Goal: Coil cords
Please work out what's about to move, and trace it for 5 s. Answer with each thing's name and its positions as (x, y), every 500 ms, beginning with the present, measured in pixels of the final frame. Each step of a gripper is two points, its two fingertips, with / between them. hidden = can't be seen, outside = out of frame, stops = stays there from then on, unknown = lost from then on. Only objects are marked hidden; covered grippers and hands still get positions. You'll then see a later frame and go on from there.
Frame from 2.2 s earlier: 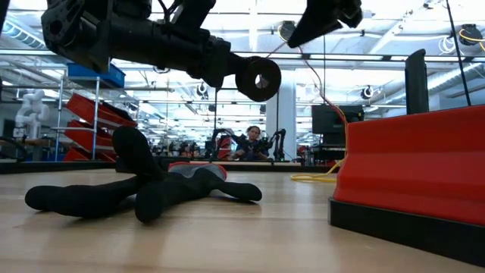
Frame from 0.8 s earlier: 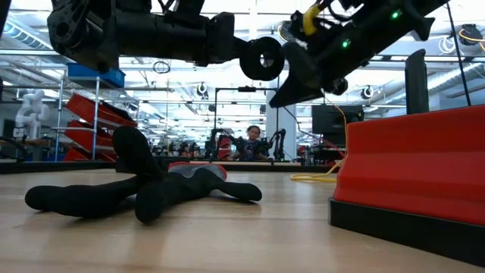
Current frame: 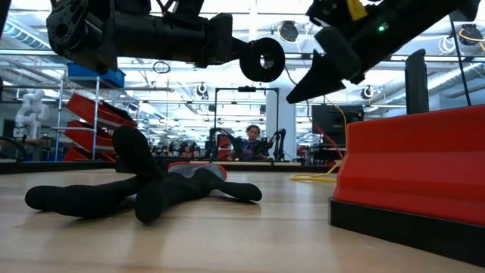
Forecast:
black spool: (262, 60) (262, 63) (262, 64) (264, 58) (265, 52) (265, 61) (263, 79) (263, 75) (263, 55) (262, 29) (262, 28)
red wire: (316, 124) (318, 116) (321, 114) (310, 124) (300, 135) (303, 147) (305, 147) (313, 143) (322, 128) (329, 114) (328, 121)
robot's left gripper: (253, 49)/(253, 49) (253, 51)/(253, 51) (254, 52)/(254, 52) (257, 48)/(257, 48) (258, 39)/(258, 39) (257, 50)/(257, 50) (256, 67)/(256, 67) (258, 67)/(258, 67) (256, 42)/(256, 42) (253, 16)/(253, 16) (253, 16)/(253, 16)
robot's right gripper: (290, 100)/(291, 100) (298, 96)/(299, 96) (308, 96)/(309, 96) (304, 98)/(304, 98) (271, 99)/(271, 99) (245, 89)/(245, 89) (243, 73)/(243, 73) (277, 64)/(277, 64) (293, 71)/(293, 71) (299, 75)/(299, 76) (308, 73)/(308, 73)

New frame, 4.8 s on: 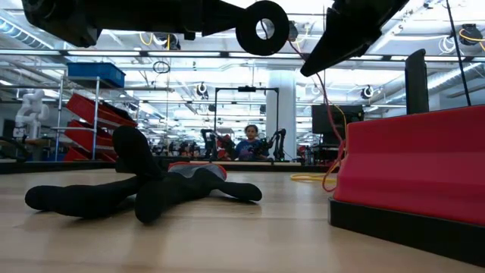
black spool: (262, 28) (262, 28) (262, 28) (262, 29) (262, 29) (263, 37) (264, 46) (265, 56) (262, 76) (261, 89) (264, 77)
red wire: (328, 121) (329, 121) (329, 121) (330, 120) (330, 119) (319, 122) (304, 126) (293, 128) (302, 121) (312, 115) (322, 110)
robot's left gripper: (253, 16)/(253, 16) (253, 16)/(253, 16) (253, 18)/(253, 18) (253, 18)/(253, 18) (253, 18)/(253, 18) (253, 18)/(253, 18) (253, 17)/(253, 17) (258, 47)/(258, 47) (258, 63)/(258, 63) (255, 76)/(255, 76) (257, 58)/(257, 58)
robot's right gripper: (305, 73)/(305, 74) (313, 86)/(314, 88) (320, 79)/(320, 80) (325, 112)/(326, 112) (328, 105)/(329, 106) (325, 106)/(325, 106) (271, 118)/(271, 118) (238, 87)/(238, 87) (236, 79)/(236, 79) (271, 69)/(271, 69) (295, 79)/(295, 79)

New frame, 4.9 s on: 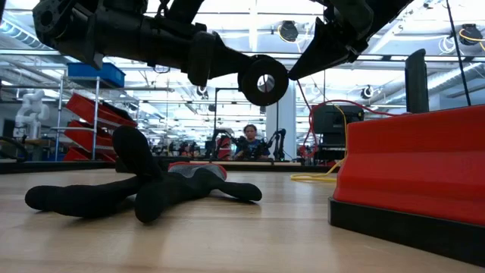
black spool: (263, 80) (268, 65) (268, 58) (269, 37) (272, 20) stops
red wire: (321, 111) (327, 106) (318, 110) (314, 108) (314, 121) (313, 124) (312, 126) (310, 128) (310, 130) (326, 116) (358, 77)
robot's left gripper: (257, 62)/(257, 62) (259, 50)/(259, 50) (260, 45)/(260, 45) (259, 26)/(259, 26) (260, 10)/(260, 10) stops
robot's right gripper: (295, 79)/(295, 79) (298, 83)/(298, 83) (306, 87)/(306, 87) (303, 85)/(303, 85) (296, 101)/(296, 100) (321, 104)/(321, 105) (310, 114)/(311, 115) (299, 100)/(300, 105) (291, 122)/(291, 123) (367, 186)/(367, 186) (477, 169)/(477, 169)

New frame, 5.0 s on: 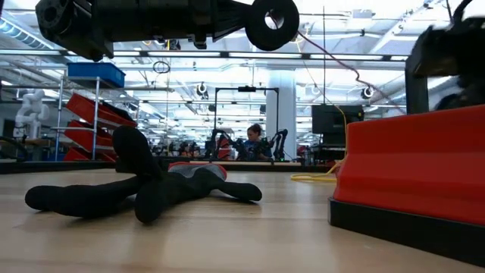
red wire: (358, 77) (374, 34) (374, 36) (377, 65) (377, 66) (377, 64) (376, 70) (370, 83) (360, 88) (344, 95) (333, 100)
robot's right gripper: (477, 169)/(477, 169) outside outside outside outside outside outside outside outside (448, 168)/(447, 169) (401, 174)/(401, 174)

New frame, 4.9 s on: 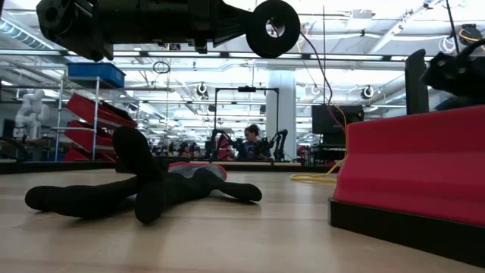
black spool: (273, 29) (273, 30) (273, 30) (273, 28) (274, 27) (274, 28) (274, 28) (274, 28) (274, 25) (274, 27) (272, 44)
red wire: (331, 100) (339, 97) (343, 93) (342, 93) (340, 93) (341, 92) (342, 92) (342, 92) (329, 108) (310, 140) (300, 142)
robot's left gripper: (262, 20)/(262, 20) (262, 21)/(262, 21) (262, 21)/(262, 21) (262, 21)/(262, 21) (263, 18)/(263, 18) (263, 18)/(263, 18) (263, 18)/(263, 18) (263, 18)/(263, 18) (263, 16)/(263, 16) (263, 18)/(263, 18) (262, 35)/(262, 35)
robot's right gripper: (402, 172)/(403, 171) outside outside (417, 115)/(415, 114) (349, 110)/(351, 108) (358, 113)/(359, 112) (364, 112)/(365, 111) (351, 114)/(352, 112) (329, 118)/(329, 118) (277, 93)/(277, 93) (262, 84)/(262, 84)

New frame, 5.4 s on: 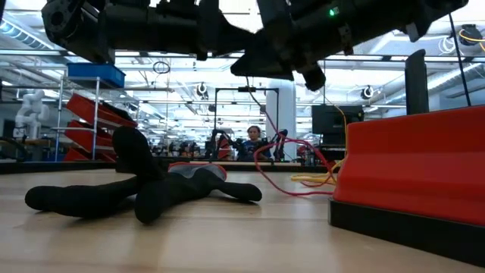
black spool: (271, 49) (271, 58) (270, 60) (269, 61) (270, 60) (271, 57) (272, 56) (273, 48) (273, 41) (271, 40) (270, 39)
red wire: (286, 149) (271, 152) (284, 143) (297, 133) (303, 129) (305, 129) (307, 130) (313, 133) (316, 136) (305, 144) (299, 148)
robot's left gripper: (261, 40)/(261, 40) (261, 48)/(261, 48) (262, 45)/(262, 45) (262, 47)/(262, 47) (262, 38)/(262, 38) (263, 40)/(263, 40) (263, 44)/(263, 44) (264, 43)/(264, 43) (264, 31)/(264, 31) (263, 21)/(263, 21) (258, 35)/(258, 35)
robot's right gripper: (235, 69)/(235, 69) (238, 77)/(238, 77) (257, 106)/(257, 106) (292, 92)/(292, 92) (315, 91)/(315, 91) (312, 94)/(312, 94) (309, 84)/(309, 84) (316, 83)/(316, 83) (338, 106)/(338, 106) (304, 118)/(304, 118) (263, 116)/(263, 116)

